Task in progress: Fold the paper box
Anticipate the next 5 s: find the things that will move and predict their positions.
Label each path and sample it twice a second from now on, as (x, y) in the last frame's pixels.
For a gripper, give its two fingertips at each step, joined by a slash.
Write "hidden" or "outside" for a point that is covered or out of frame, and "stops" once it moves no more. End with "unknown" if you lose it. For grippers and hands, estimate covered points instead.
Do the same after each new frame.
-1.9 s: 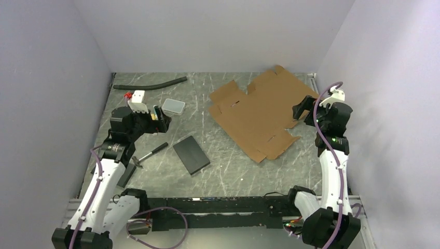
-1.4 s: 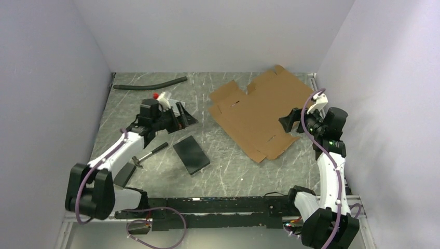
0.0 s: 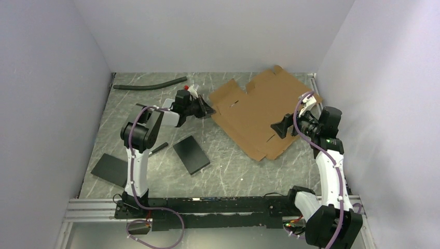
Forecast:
brown cardboard box: (263, 113) (246, 107) (238, 106) (236, 109) (237, 111) (238, 111) (248, 115) (275, 113) (284, 115) (277, 118) (276, 119)
robot's left gripper: (215, 111)/(215, 111) (201, 104)/(201, 104) (192, 111)/(192, 111) (193, 118)/(193, 118) (197, 122)/(197, 122) (198, 125)/(198, 125) (188, 127)/(194, 127) (172, 131)/(183, 135) (187, 103)/(201, 123) (247, 96)/(250, 121) (257, 92)/(259, 105)
robot's right gripper: (272, 125)/(286, 117) (271, 125)/(285, 118) (272, 120)/(286, 123) (271, 123)/(282, 132) (272, 128)/(278, 134) (280, 128)/(280, 128) (291, 116)/(291, 116) (305, 87)/(305, 87) (308, 81)/(308, 80) (294, 79)/(294, 79) (291, 85)/(291, 85)

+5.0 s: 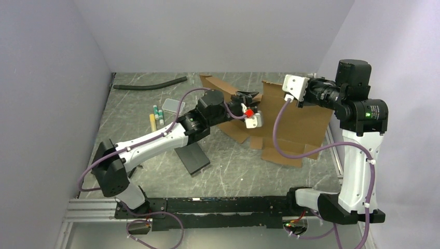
brown cardboard box: (276, 119) (271, 109) (231, 109) (226, 98) (227, 100) (228, 100) (230, 100) (235, 103) (240, 107) (251, 117) (254, 107)
robot's left gripper: (259, 94)/(260, 102) (259, 88)/(259, 88) (234, 79)/(234, 79) (213, 66)/(213, 66) (214, 69)/(214, 69) (214, 71)/(214, 71) (211, 69)/(211, 69) (205, 67)/(205, 67) (203, 72)/(203, 72) (215, 98)/(215, 98) (211, 93)/(219, 100)
robot's right gripper: (291, 85)/(291, 85) (287, 92)/(300, 72) (291, 99)/(313, 80) (277, 121)/(290, 102) (269, 115)/(281, 100) (259, 102)/(269, 89) (263, 95)/(273, 83) (266, 91)/(270, 86) (283, 73)/(283, 73) (287, 94)/(288, 94) (297, 76)/(297, 76)

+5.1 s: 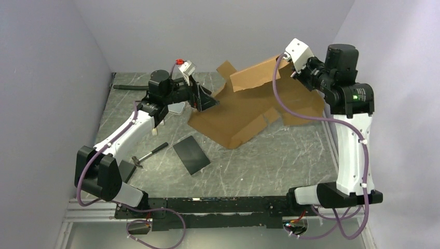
brown cardboard box: (254, 102) (257, 113) (259, 123) (250, 132) (253, 133) (255, 133) (255, 133) (255, 133) (254, 132) (250, 131) (248, 130)
robot's left gripper: (212, 93)/(219, 102) (219, 105)/(224, 118) (207, 107)/(214, 124) (202, 103)/(214, 118) (203, 104)/(216, 118) (214, 105)/(226, 120) (216, 109)/(224, 116) (219, 113)/(219, 113) (219, 111)/(219, 111) (201, 105)/(215, 113) (209, 112)/(227, 118)
robot's right gripper: (301, 71)/(301, 71) (326, 63)/(326, 63) (316, 74)/(317, 74) (253, 88)/(253, 87) (249, 94)/(249, 94) (246, 102)/(246, 102) (245, 107)/(246, 105) (251, 113)/(256, 103) (270, 110)/(275, 101) (273, 104)/(273, 104) (268, 108)/(268, 108)

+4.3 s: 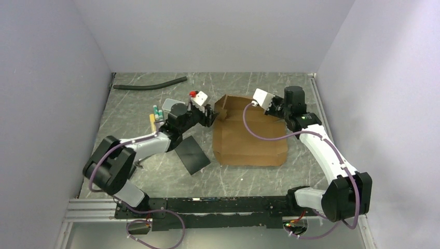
brown cardboard box: (251, 131) (249, 130) (246, 130) (243, 129) (238, 133) (238, 138) (236, 134) (234, 131) (235, 135) (237, 141) (237, 142)
robot's left gripper: (210, 106)/(219, 112) (209, 114)/(225, 123) (205, 109)/(222, 109) (209, 108)/(209, 108) (204, 109)/(204, 109) (190, 114)/(190, 114) (182, 125)/(195, 128) (197, 130)/(207, 135) (193, 127)/(202, 128) (193, 122)/(204, 123) (197, 119)/(207, 120)
robot's right gripper: (272, 103)/(272, 103) (269, 106)/(269, 106) (266, 111)/(266, 111) (266, 111)/(267, 111) (272, 112)/(272, 111) (271, 116)/(271, 116) (268, 116)/(269, 116) (265, 109)/(265, 109) (265, 111)/(265, 111) (266, 114)/(266, 114) (266, 115)/(266, 115)

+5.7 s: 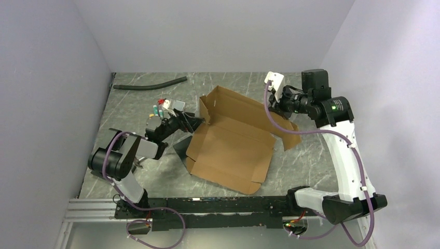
brown cardboard box: (238, 138) (238, 133) (239, 127) (243, 121) (246, 124) (248, 135) (247, 149) (246, 149) (251, 139) stops
robot's left gripper: (195, 114)/(204, 119) (196, 115)/(202, 121) (198, 109)/(202, 115) (201, 109)/(201, 109) (204, 111)/(204, 111) (226, 119)/(226, 119) (229, 131)/(229, 131) (227, 129)/(230, 132) (193, 102)/(204, 109) (198, 108)/(207, 113) (205, 106)/(215, 116)
robot's right gripper: (267, 108)/(267, 108) (269, 100)/(269, 100) (273, 94)/(273, 94) (278, 85)/(278, 85) (281, 87)/(281, 87) (284, 88)/(284, 88) (280, 116)/(280, 116) (279, 113)/(279, 113) (276, 105)/(276, 105) (270, 110)/(270, 110) (272, 111)/(272, 111)

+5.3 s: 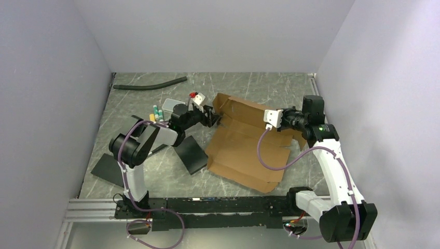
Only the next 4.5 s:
brown cardboard box: (252, 141) (252, 140) (253, 142) (252, 142) (250, 144) (248, 147) (247, 150) stops
robot's left gripper: (214, 108)/(221, 115) (219, 107)/(219, 107) (221, 108)/(221, 108) (224, 110)/(224, 110) (226, 109)/(226, 109) (229, 115)/(229, 115) (231, 120)/(232, 120) (231, 126)/(235, 125) (226, 130)/(234, 130) (211, 120)/(222, 127)
robot's right gripper: (272, 112)/(272, 112) (273, 113)/(273, 113) (275, 112)/(275, 112) (275, 113)/(275, 113) (275, 115)/(275, 114) (273, 118)/(273, 118) (273, 121)/(273, 121) (271, 130)/(271, 130) stops

